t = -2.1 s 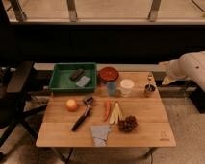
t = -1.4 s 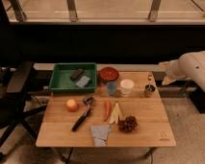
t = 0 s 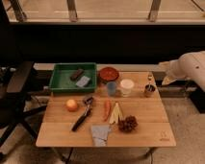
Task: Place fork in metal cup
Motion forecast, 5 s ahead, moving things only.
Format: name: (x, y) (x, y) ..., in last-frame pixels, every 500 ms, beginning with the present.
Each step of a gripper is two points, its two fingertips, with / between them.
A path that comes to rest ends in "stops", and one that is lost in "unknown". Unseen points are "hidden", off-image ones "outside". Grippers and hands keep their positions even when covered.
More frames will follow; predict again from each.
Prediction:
robot's right gripper: (164, 84)/(161, 65) (162, 86)/(157, 67) (157, 85)/(152, 68) (156, 81)/(152, 64) (157, 80)/(153, 64) (157, 80)/(154, 63) (156, 79)/(158, 62) (155, 79)/(160, 64) (153, 82)/(158, 67) (149, 82)/(155, 69) (146, 83)/(151, 70)

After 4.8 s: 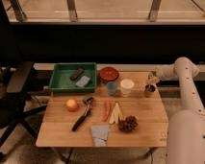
robot's right gripper: (147, 83)/(152, 69) (147, 81)/(150, 72) (148, 77)/(148, 76) (149, 72)/(149, 71) (150, 69)/(150, 66) (151, 75)/(156, 62) (153, 77)/(159, 65) (154, 80)/(159, 68) (151, 81)/(156, 69) (151, 78)/(153, 73) (153, 75)/(154, 75)

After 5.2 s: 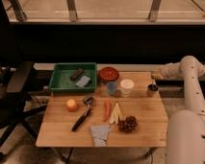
metal fork: (152, 84) (153, 80) (154, 74) (155, 69) (157, 69) (158, 73) (157, 75) (157, 77) (156, 80) (155, 82) (155, 82)
robot's right gripper: (154, 75)/(154, 74) (155, 71)/(156, 70) (156, 64)/(157, 63) (157, 58)/(157, 56) (160, 58)/(160, 57) (161, 62)/(162, 60) (160, 65)/(161, 64) (160, 67)/(161, 66) (159, 71)/(159, 70) (156, 77)/(160, 71) (154, 81)/(162, 67)

